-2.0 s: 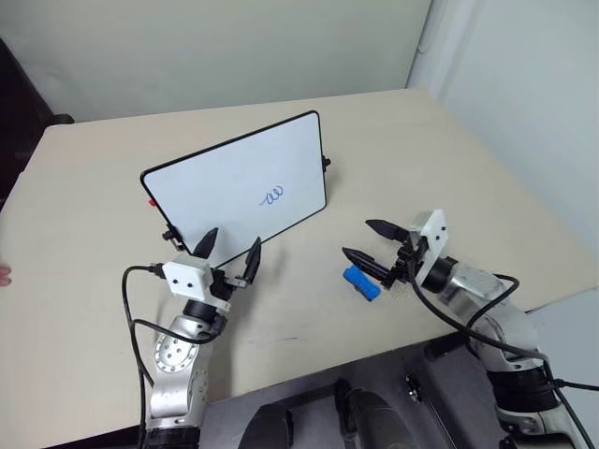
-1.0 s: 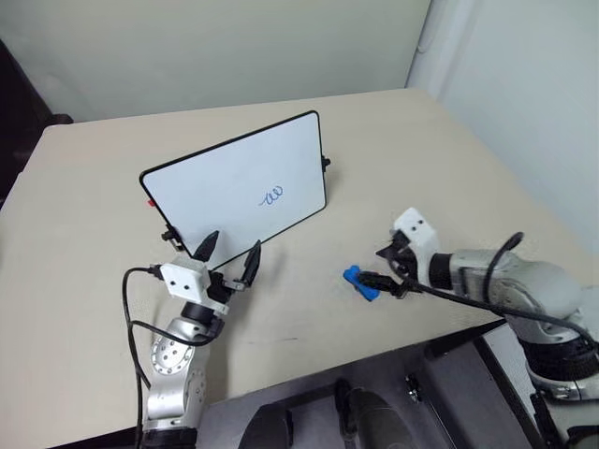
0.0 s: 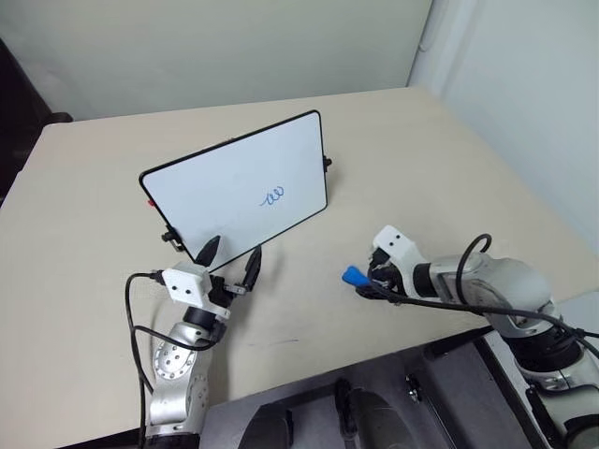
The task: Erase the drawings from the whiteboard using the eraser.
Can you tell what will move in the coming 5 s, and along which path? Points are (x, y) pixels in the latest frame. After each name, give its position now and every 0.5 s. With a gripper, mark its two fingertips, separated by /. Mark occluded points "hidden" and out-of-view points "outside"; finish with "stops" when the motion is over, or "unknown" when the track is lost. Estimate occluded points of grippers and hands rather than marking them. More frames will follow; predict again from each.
blue eraser: (360, 282) (360, 282) (359, 282) (331, 222) (304, 188) (281, 186) (259, 185) (269, 212) (299, 187) (261, 205) (264, 208)
left gripper: (220, 235)/(260, 244) (220, 238)/(261, 246) (222, 239)/(263, 248) (221, 238)/(261, 246) (218, 237)/(260, 245) (217, 239)/(258, 247) (216, 242)/(257, 249) (212, 245)/(255, 252) (212, 244)/(255, 251) (215, 246)/(257, 254) (220, 243)/(261, 251)
right gripper: (355, 289)/(371, 269) (353, 289)/(371, 270) (354, 284)/(364, 275) (326, 224)/(335, 219) (299, 190)/(308, 186) (277, 189)/(286, 184) (254, 188)/(264, 183) (264, 214)/(273, 209) (294, 189)/(303, 184) (256, 208)/(267, 202) (260, 210)/(270, 205)

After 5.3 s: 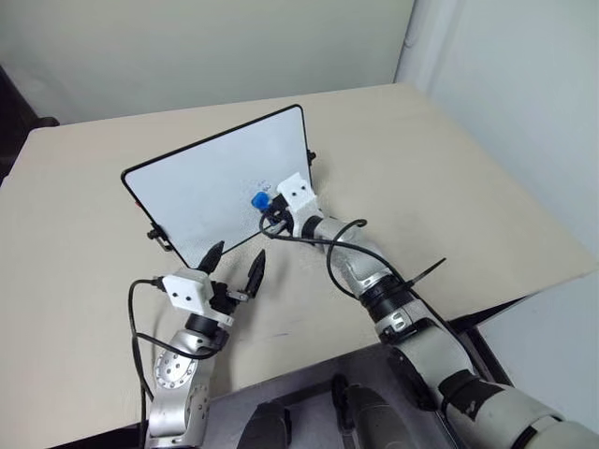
blue eraser: (267, 210) (269, 193) (269, 192) (270, 198) (265, 187) (264, 194) (266, 201) (262, 202) (257, 191) (262, 196) (274, 191)
left gripper: (224, 240)/(264, 249) (227, 241)/(266, 249) (228, 241)/(267, 249) (228, 243)/(267, 250) (230, 242)/(269, 250) (234, 241)/(273, 249) stops
right gripper: (262, 212)/(271, 207) (265, 196)/(275, 190) (264, 195)/(274, 189) (265, 201)/(275, 195) (260, 190)/(270, 184) (260, 196)/(269, 190) (261, 203)/(270, 197) (257, 204)/(267, 198) (253, 192)/(262, 186) (257, 198)/(266, 191) (269, 193)/(279, 187)

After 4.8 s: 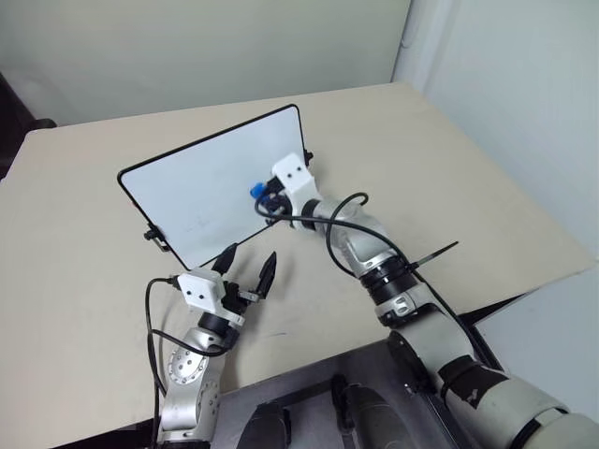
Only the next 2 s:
blue eraser: (265, 201) (285, 180) (366, 227) (394, 260) (400, 264)
left gripper: (237, 243)/(275, 251) (239, 239)/(278, 248) (247, 243)/(285, 252) (252, 243)/(289, 253) (252, 243)/(288, 253)
right gripper: (260, 203)/(270, 196) (280, 182)/(289, 176) (361, 229)/(371, 222) (381, 254)/(397, 242) (369, 216)/(397, 194)

